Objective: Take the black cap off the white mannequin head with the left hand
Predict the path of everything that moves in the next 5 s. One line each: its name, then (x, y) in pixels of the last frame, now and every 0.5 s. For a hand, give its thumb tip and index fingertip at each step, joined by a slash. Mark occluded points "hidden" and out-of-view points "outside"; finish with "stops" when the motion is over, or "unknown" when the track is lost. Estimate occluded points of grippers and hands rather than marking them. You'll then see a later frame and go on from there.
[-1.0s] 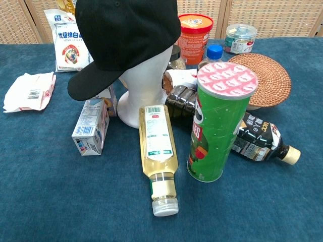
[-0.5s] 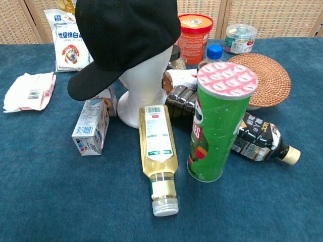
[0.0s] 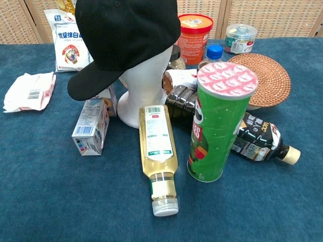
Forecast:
black baseball cap: (125, 38) (125, 38) (125, 38) (125, 38) (125, 38) (125, 38) (125, 37) (124, 33) (122, 22) (78, 35) (54, 13)
left five-fingered robot hand: outside (25, 105)/(8, 28) (51, 103)/(30, 31) (60, 106)/(41, 36) (74, 106)/(57, 38) (90, 104)/(72, 38) (92, 96)/(76, 34) (82, 86)/(77, 53) (73, 72)/(71, 56) (61, 21)/(52, 9) outside

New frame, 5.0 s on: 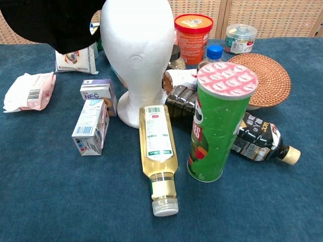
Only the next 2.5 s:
black baseball cap: (54, 13) (44, 11) (54, 38) (73, 60) (72, 64) (73, 68)
left five-fingered robot hand: outside (12, 6)/(11, 0) (36, 40)/(39, 20) (49, 83)/(49, 30) (43, 88)/(36, 9) outside

